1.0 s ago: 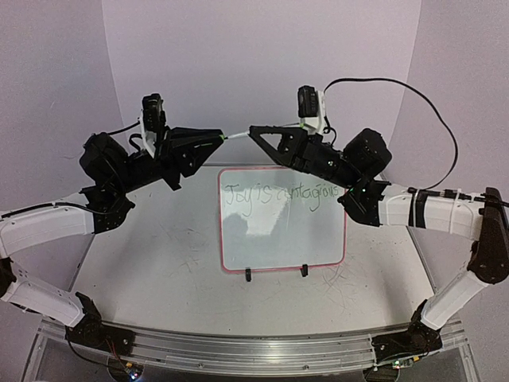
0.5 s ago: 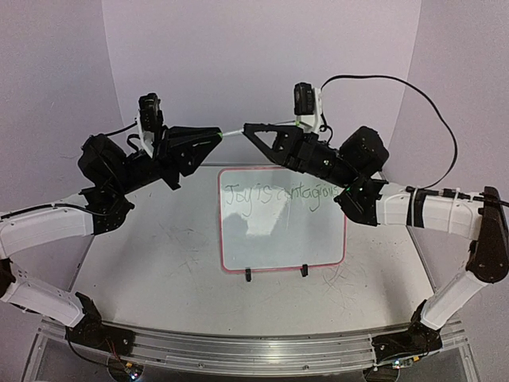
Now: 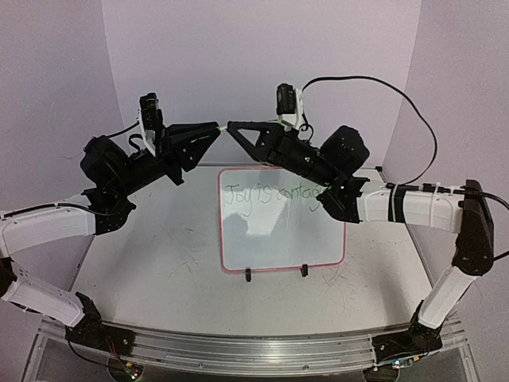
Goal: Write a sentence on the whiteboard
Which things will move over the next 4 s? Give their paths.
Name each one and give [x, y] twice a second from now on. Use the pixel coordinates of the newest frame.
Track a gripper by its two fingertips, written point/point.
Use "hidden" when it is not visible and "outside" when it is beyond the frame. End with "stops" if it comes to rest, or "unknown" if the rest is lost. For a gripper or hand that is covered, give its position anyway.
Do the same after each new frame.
white marker pen: [239, 127] [238, 113] [237, 107] [325, 103] [373, 167] [370, 222] [355, 230] stops
green marker cap: [207, 132] [209, 119] [206, 114] [301, 108] [364, 176] [371, 233] [360, 240] stops
left gripper: [217, 125]/[220, 132] [219, 112]/[223, 119] [216, 107]/[219, 115] [206, 132]/[218, 149] [194, 145]/[216, 159] [182, 144]/[209, 154] [169, 140]/[198, 148] [157, 124]/[188, 128] [138, 90]/[172, 87]
right gripper: [228, 123]/[227, 130] [227, 111]/[225, 117] [223, 106]/[222, 112] [314, 101]/[311, 107] [371, 169]/[365, 171] [374, 225]/[366, 225] [360, 228]/[352, 230] [378, 178]/[372, 189] [402, 107]/[411, 133]

